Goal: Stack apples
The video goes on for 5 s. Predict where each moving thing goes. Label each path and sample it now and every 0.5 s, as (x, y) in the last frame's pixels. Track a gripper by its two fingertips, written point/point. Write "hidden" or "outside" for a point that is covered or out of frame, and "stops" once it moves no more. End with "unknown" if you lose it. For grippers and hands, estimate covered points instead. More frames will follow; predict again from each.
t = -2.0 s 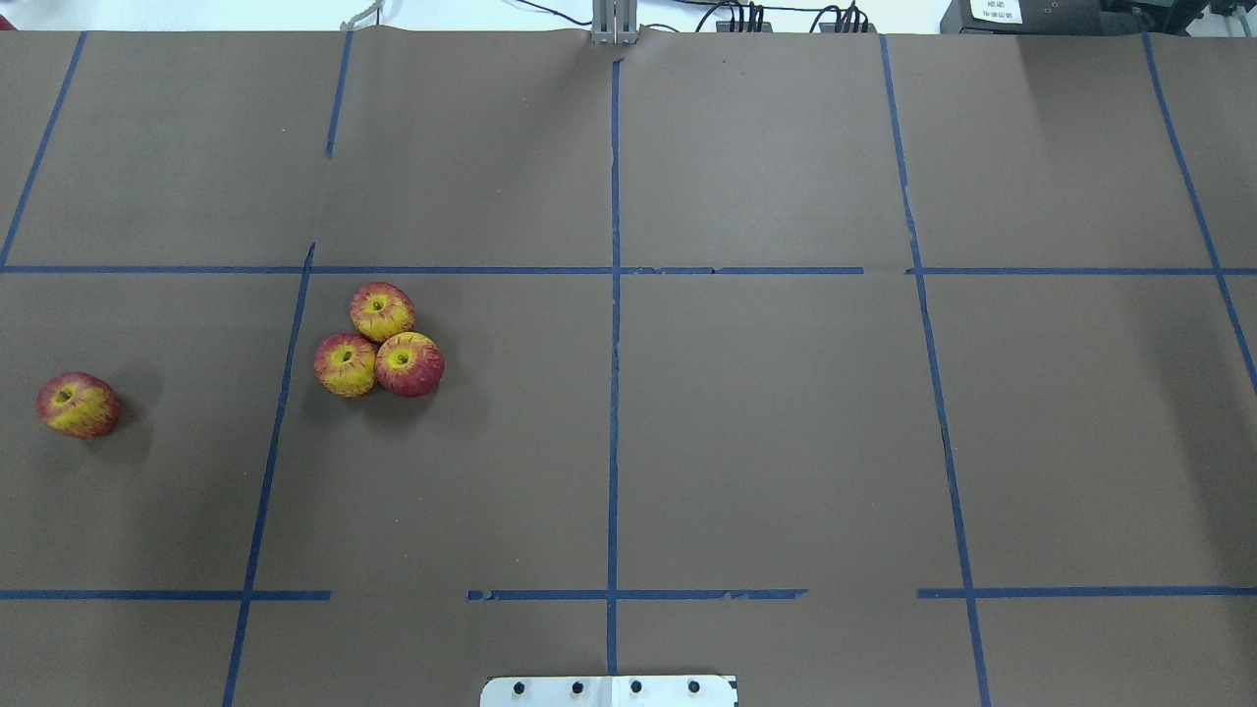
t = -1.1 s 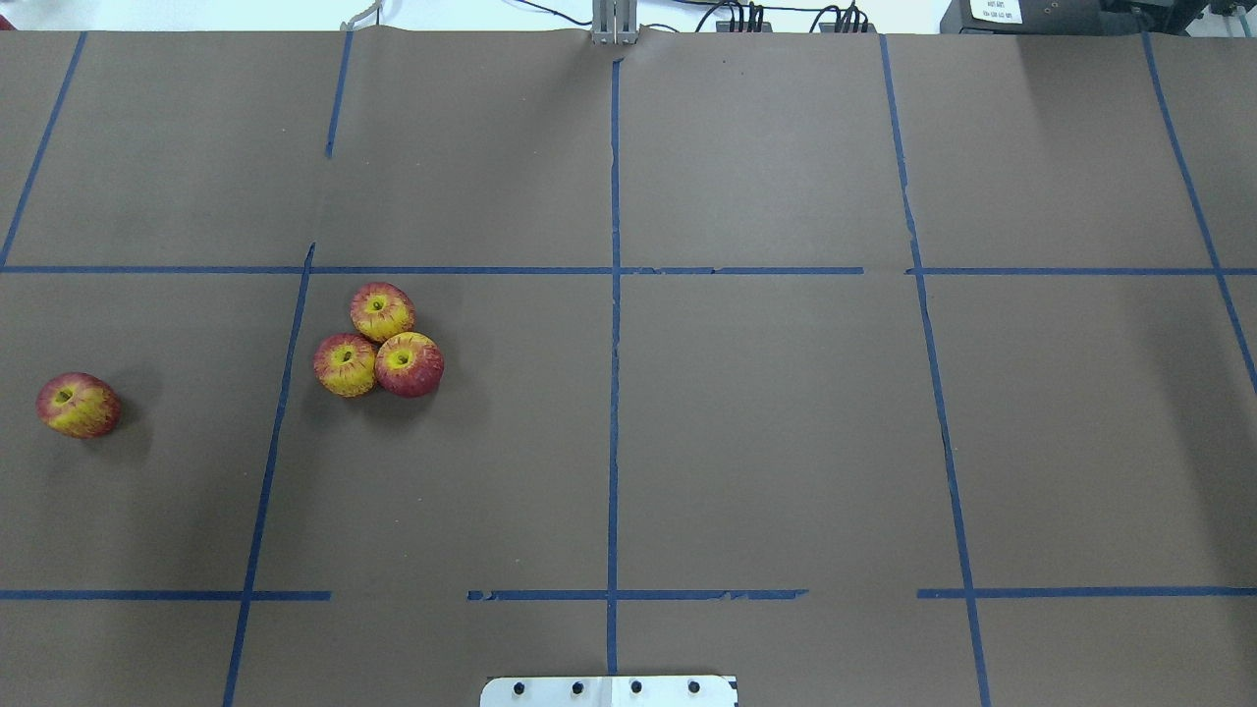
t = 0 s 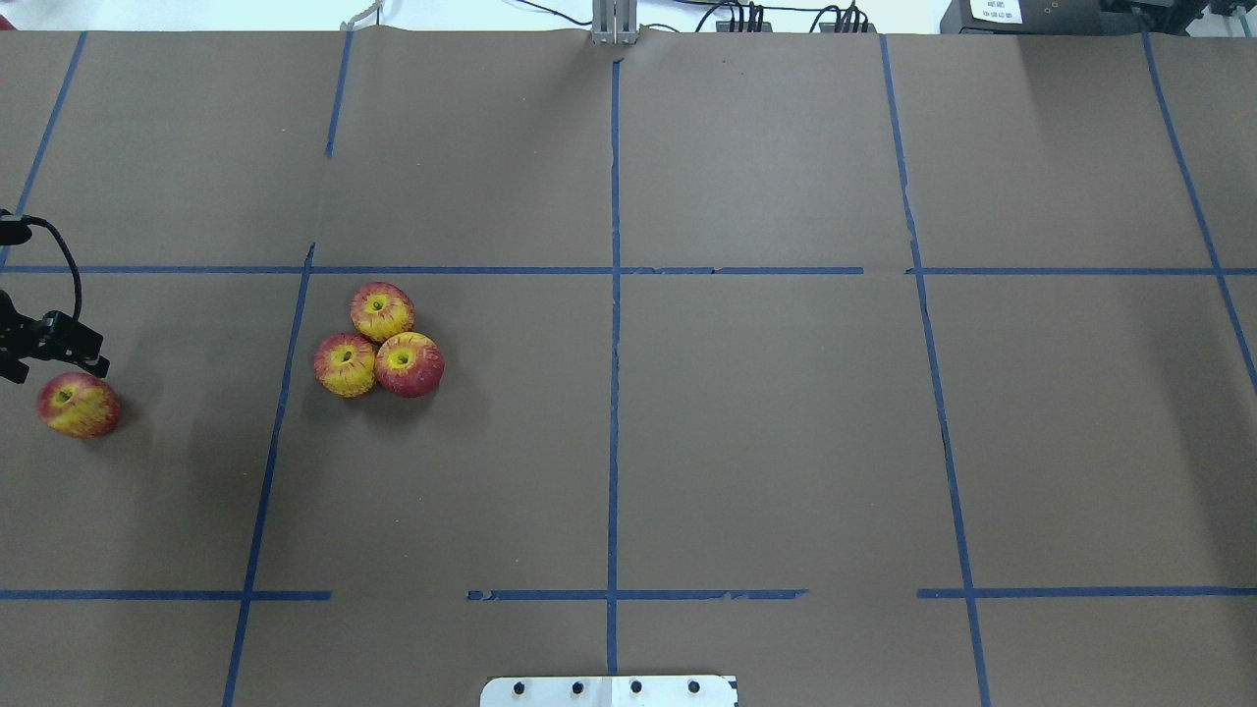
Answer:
red-yellow apple: (79, 405) (79, 405) (80, 404) (92, 394) (216, 318) (304, 317) (354, 336) stops
robot's left gripper: (26, 374)/(100, 370) (37, 401)/(111, 398) (47, 417)/(117, 415) (85, 406)/(140, 406) (213, 330)/(271, 320) (290, 341)/(348, 331) (341, 359)/(398, 349) stops

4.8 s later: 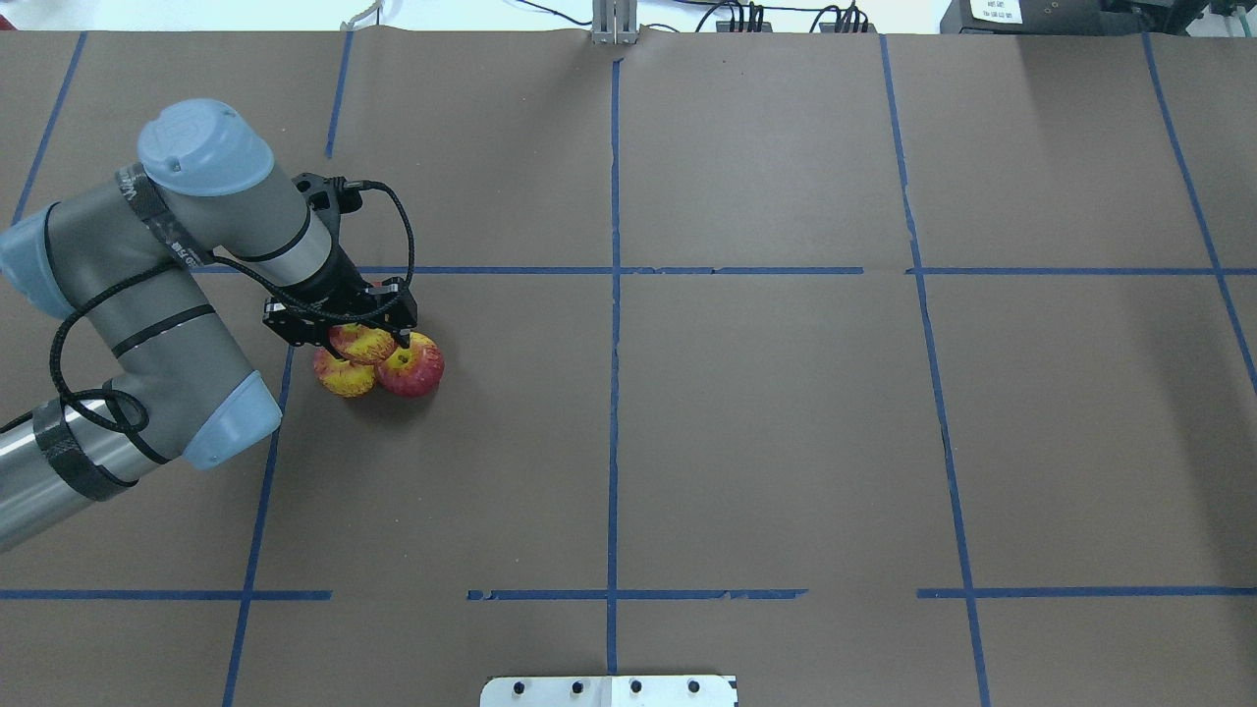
robot's left gripper: (344, 351)/(402, 343) (336, 350)/(407, 340) (314, 345)/(388, 333) (262, 324)/(342, 308) (177, 291)/(260, 275) (10, 267)/(96, 273) outside outside outside outside outside

